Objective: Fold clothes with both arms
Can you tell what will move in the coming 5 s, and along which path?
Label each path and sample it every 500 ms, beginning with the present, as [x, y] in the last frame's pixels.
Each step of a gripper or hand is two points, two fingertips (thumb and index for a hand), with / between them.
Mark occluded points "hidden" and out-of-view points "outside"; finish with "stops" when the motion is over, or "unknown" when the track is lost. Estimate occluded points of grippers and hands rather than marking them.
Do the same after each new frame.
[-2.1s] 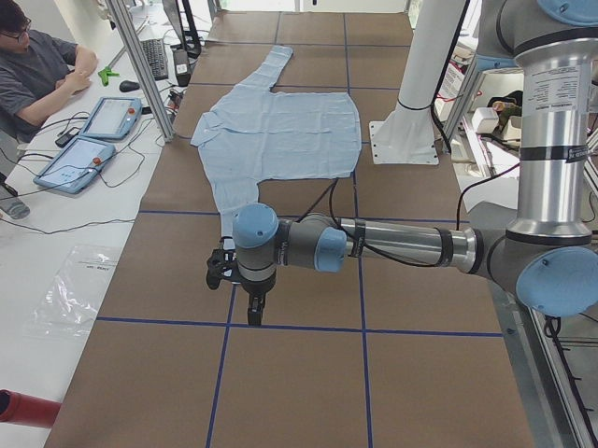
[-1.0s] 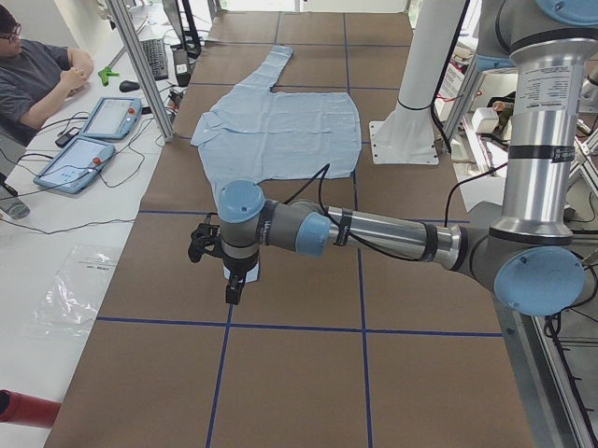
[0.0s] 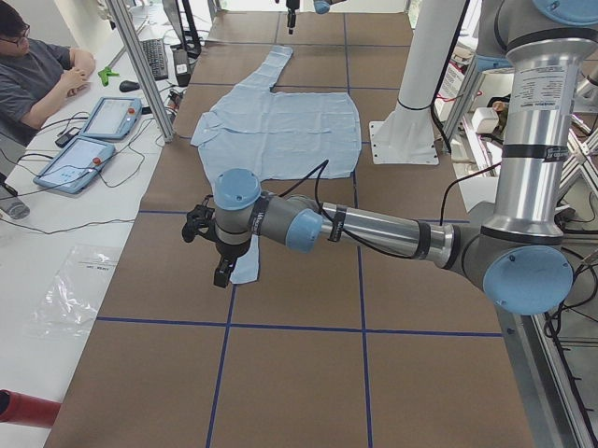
hand on the right: [72, 90]/[68, 95] [72, 90]/[68, 95] [68, 82]/[64, 86] [54, 61]/[50, 59] [41, 39]/[35, 31] [32, 21]/[26, 9] [35, 11]/[31, 3] [35, 8]/[30, 1] [34, 10]/[26, 2] [32, 11]/[21, 3] [28, 12]/[18, 4]
robot's left gripper: [224, 283]/[237, 253] [223, 282]/[237, 253] [222, 281]/[236, 252] [221, 281]/[235, 252] [221, 281]/[235, 252] [220, 281]/[235, 252] [220, 281]/[234, 252] [220, 282]/[234, 253] [218, 285]/[233, 256] [217, 296]/[231, 266] [216, 302]/[230, 272]
robot's right gripper: [291, 34]/[290, 27] [291, 42]/[289, 36] [291, 50]/[289, 43] [291, 51]/[290, 46] [292, 51]/[291, 47] [291, 50]/[290, 49] [287, 47]/[287, 47] [274, 43]/[273, 43] [258, 60]/[258, 60] [253, 91]/[253, 91] [254, 123]/[253, 123]

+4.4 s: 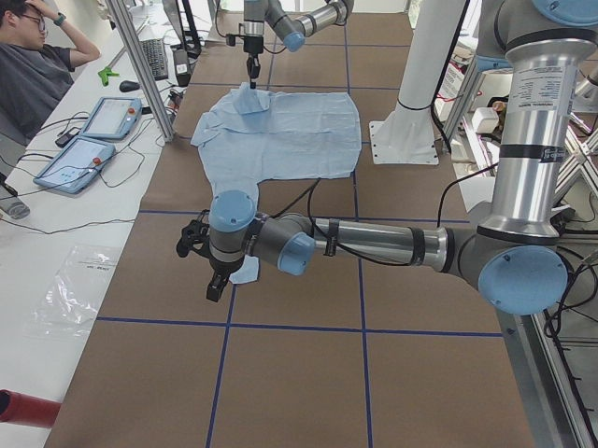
green-handled stick tool: [109, 70] [109, 70] [109, 70] [109, 70] [109, 70] [109, 70] [108, 69] [106, 68] [104, 66] [83, 51] [52, 30]
hand on the left: outside outside outside outside outside outside outside outside [101, 63]/[108, 74] [84, 55]/[91, 61] [57, 43]/[65, 40]
hand on the right: [33, 11]/[21, 3] [28, 12]/[18, 3] [24, 13]/[15, 4] [21, 13]/[12, 5] [21, 13]/[13, 4] [21, 12]/[13, 4] [22, 14]/[14, 6] [24, 20]/[16, 12] [26, 25]/[18, 18] [30, 22]/[21, 16] [34, 14]/[26, 9]
robot's left gripper: [217, 295]/[231, 265] [216, 301]/[230, 272] [212, 304]/[226, 274] [208, 301]/[221, 271] [230, 282]/[234, 255] [246, 277]/[246, 253] [242, 282]/[243, 260] [236, 286]/[238, 266] [235, 286]/[237, 271] [235, 284]/[236, 275] [235, 279]/[235, 278]
robot's right gripper: [254, 88]/[253, 88] [253, 119]/[253, 119] [260, 147]/[258, 142] [263, 149]/[258, 137] [257, 119]/[256, 107] [266, 72]/[262, 61] [273, 44]/[269, 35] [275, 40]/[272, 31] stops

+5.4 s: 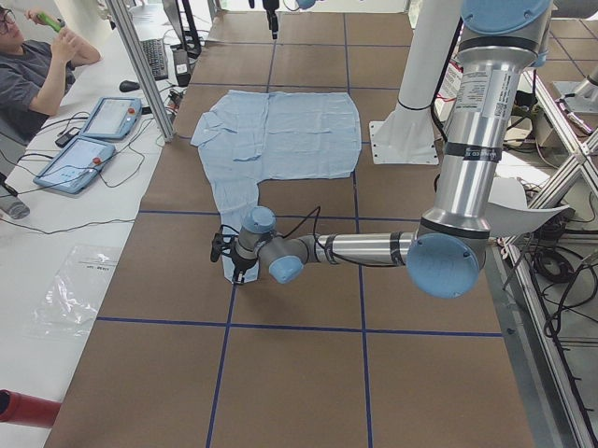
light blue shirt: [271, 148] [271, 148] [271, 148] [271, 148] [271, 148] [271, 148] [272, 145] [274, 142] [276, 139] stops
green-handled stick tool: [43, 18] [50, 15] [53, 18] [48, 30] [44, 32] [40, 27] [38, 30] [36, 34] [37, 32] [41, 24] [40, 28]
hand on the left: [58, 32]/[65, 28] [60, 33]/[69, 31] [59, 35]/[69, 34] [51, 38]/[60, 37] [49, 40]/[57, 38] [50, 41]/[58, 39] [47, 40]/[54, 38] [43, 39]/[51, 37] [41, 36]/[49, 34] [42, 32]/[51, 30] [44, 39]/[52, 36]
hand on the right: [35, 21]/[25, 14] [36, 19]/[26, 12] [37, 21]/[27, 14] [40, 32]/[31, 24] [39, 32]/[30, 24] [35, 27]/[27, 17] [33, 30]/[25, 21] [32, 33]/[23, 26] stops
robot's left gripper: [235, 281]/[236, 277] [235, 285]/[237, 274] [235, 285]/[237, 274] [235, 285]/[236, 275] [233, 283]/[235, 277] [233, 277]/[233, 277] [229, 234]/[229, 234] [224, 163]/[225, 163] [228, 105]/[228, 105] [245, 82]/[245, 82] [251, 84]/[251, 84]
robot's right gripper: [276, 39]/[272, 30] [276, 39]/[272, 30] [276, 39]/[272, 30] [276, 39]/[272, 30] [276, 39]/[272, 30] [276, 39]/[272, 30] [280, 36]/[277, 27] [289, 31]/[286, 22] [296, 31]/[293, 23] stops

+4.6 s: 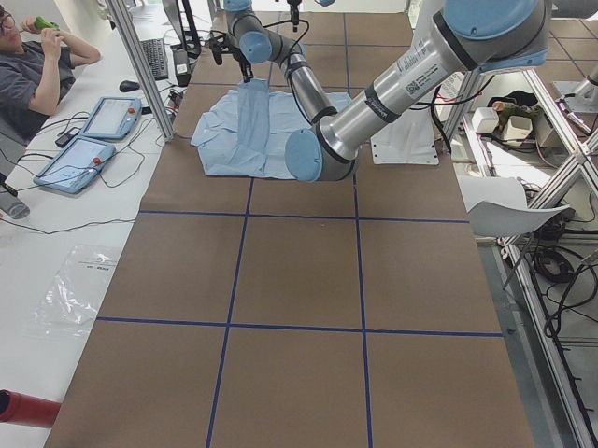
green-handled stick tool: [41, 22] [40, 29] [38, 35] [35, 37] [33, 34] [34, 31] [34, 33] [34, 35] [35, 35] [36, 33] [38, 32]
hand on the left: [42, 32]/[51, 29] [44, 40]/[52, 37] [46, 49]/[54, 45] [41, 48]/[49, 44] [38, 43]/[47, 41] [45, 47]/[54, 44] [43, 43]/[51, 41] [41, 40]/[49, 37] [41, 40]/[49, 37] [44, 45]/[52, 42] [47, 49]/[55, 46]
hand on the right: [32, 31]/[21, 24] [30, 31]/[20, 24] [28, 31]/[19, 23] [28, 33]/[19, 26] [27, 31]/[19, 22] [25, 23]/[17, 8] [26, 27]/[18, 15] [27, 31]/[18, 23] [28, 31]/[19, 25] [29, 28]/[20, 20] [30, 24]/[21, 16]
robot's left gripper: [247, 82]/[247, 82] [252, 84]/[252, 84] [260, 90]/[260, 90] [259, 93]/[259, 93] [263, 93]/[263, 92] [265, 96]/[261, 85] [270, 108]/[265, 90] [284, 123]/[281, 104] [298, 145]/[296, 126] [301, 151]/[299, 131] [301, 151]/[300, 131]
robot's right gripper: [296, 32]/[293, 23] [295, 32]/[293, 23] [295, 32]/[293, 24] [295, 33]/[293, 25] [295, 33]/[293, 25] [294, 33]/[292, 25] [294, 34]/[292, 26] [300, 51]/[299, 44] [317, 77]/[316, 69] [333, 90]/[332, 81] [341, 95]/[339, 86]

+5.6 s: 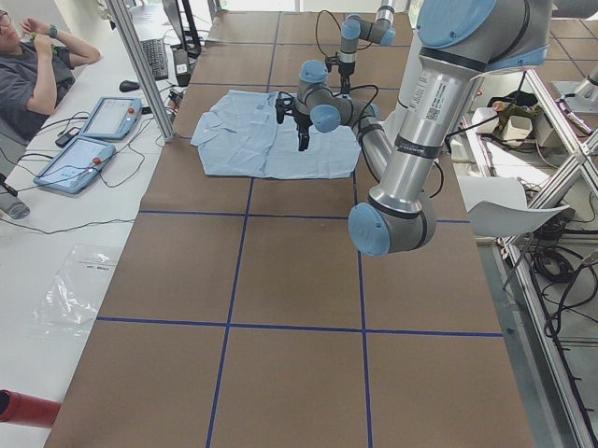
green-handled stick tool: [31, 35] [35, 32] [39, 29] [43, 26] [41, 31] [40, 36] [45, 41] [50, 46] [52, 49] [45, 41] [38, 33]
hand on the left: [35, 38]/[43, 35] [37, 37]/[45, 32] [39, 35]/[48, 30] [42, 34]/[50, 28] [44, 41]/[52, 37] [45, 47]/[53, 43] [44, 46]/[51, 42] [42, 45]/[50, 40] [41, 43]/[49, 38] stops
hand on the right: [29, 34]/[21, 29] [30, 30]/[22, 24] [32, 27]/[23, 20] [34, 24]/[24, 15] [31, 28]/[22, 20] [30, 31]/[21, 24] [33, 32]/[24, 25] [37, 32]/[28, 26] [39, 33]/[30, 27] [36, 32]/[26, 27] [33, 31]/[23, 26]
robot's left gripper: [301, 150]/[299, 131] [300, 151]/[299, 132] [300, 151]/[299, 132] [301, 155]/[299, 136] [316, 170]/[313, 151] [345, 176]/[340, 160] [351, 178]/[347, 166] [350, 181]/[346, 170] [350, 180]/[347, 171] [350, 178]/[348, 172] [346, 174]/[346, 174]

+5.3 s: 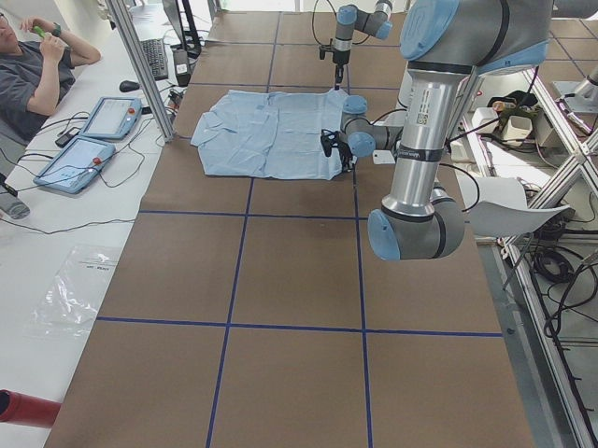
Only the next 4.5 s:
light blue shirt: [277, 135] [274, 134] [272, 133] [271, 133] [270, 133] [265, 132] [258, 132] [250, 132] [243, 132] [242, 133]
green-handled stick tool: [35, 29] [37, 29] [40, 28] [39, 20] [38, 11] [39, 13] [43, 22] [46, 30] [39, 13] [46, 18]
hand on the right: [31, 31]/[21, 26] [34, 30]/[24, 24] [36, 29]/[27, 22] [36, 22]/[28, 15] [36, 15]/[29, 7] [38, 16]/[31, 9] [41, 24]/[34, 18] [44, 31]/[36, 25] [40, 18]/[31, 11] [39, 17]/[31, 9]
robot's left gripper: [342, 170]/[342, 170] [335, 159]/[335, 159] [334, 158]/[334, 158] [333, 154]/[333, 153] [332, 153]/[332, 153] [328, 152]/[328, 152] [304, 141]/[304, 141] [274, 136]/[274, 136] [251, 136]/[251, 136] [234, 145]/[234, 144]
robot's right gripper: [337, 89]/[337, 89] [332, 82]/[332, 82] [327, 76]/[327, 76] [324, 72]/[324, 72] [322, 70]/[322, 70] [319, 69]/[319, 69] [297, 65]/[297, 65] [269, 59]/[269, 59] [250, 61]/[250, 61] [241, 66]/[241, 66]

